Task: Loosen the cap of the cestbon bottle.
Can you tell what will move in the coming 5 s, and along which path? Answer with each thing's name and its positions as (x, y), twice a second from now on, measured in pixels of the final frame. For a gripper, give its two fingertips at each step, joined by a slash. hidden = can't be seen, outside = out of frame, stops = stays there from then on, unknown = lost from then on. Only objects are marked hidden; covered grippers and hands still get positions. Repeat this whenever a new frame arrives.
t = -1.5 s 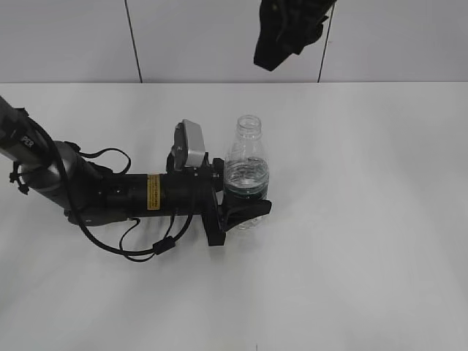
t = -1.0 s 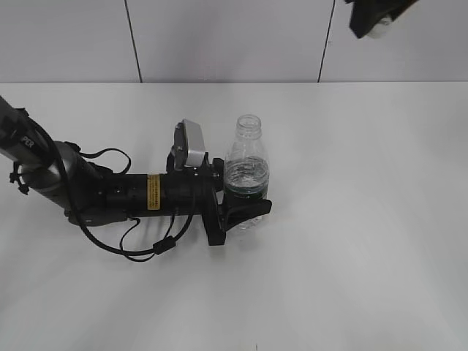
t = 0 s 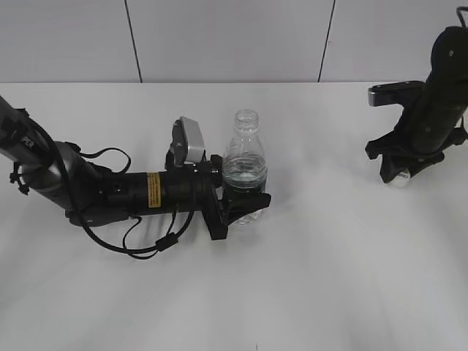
white and green bottle cap: (399, 177) (392, 179) (387, 181) stops
robot's left gripper: (261, 177)/(269, 196) (260, 177)/(268, 196) (260, 177)/(269, 196) (257, 168)/(271, 192) (258, 102)/(275, 124) outside outside outside/(9, 63) outside outside outside
robot's right gripper: (387, 178)/(403, 174) (376, 184)/(395, 181) (371, 192)/(403, 186) (373, 195)/(404, 188) (373, 196)/(405, 189) (378, 183)/(411, 176) (400, 132)/(437, 126) (421, 138)/(461, 132) (426, 139)/(467, 134) (446, 109)/outside outside

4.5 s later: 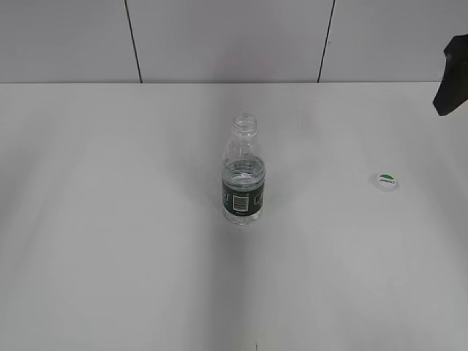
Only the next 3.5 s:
robot's right gripper: (445, 111)/outside outside outside outside outside stops

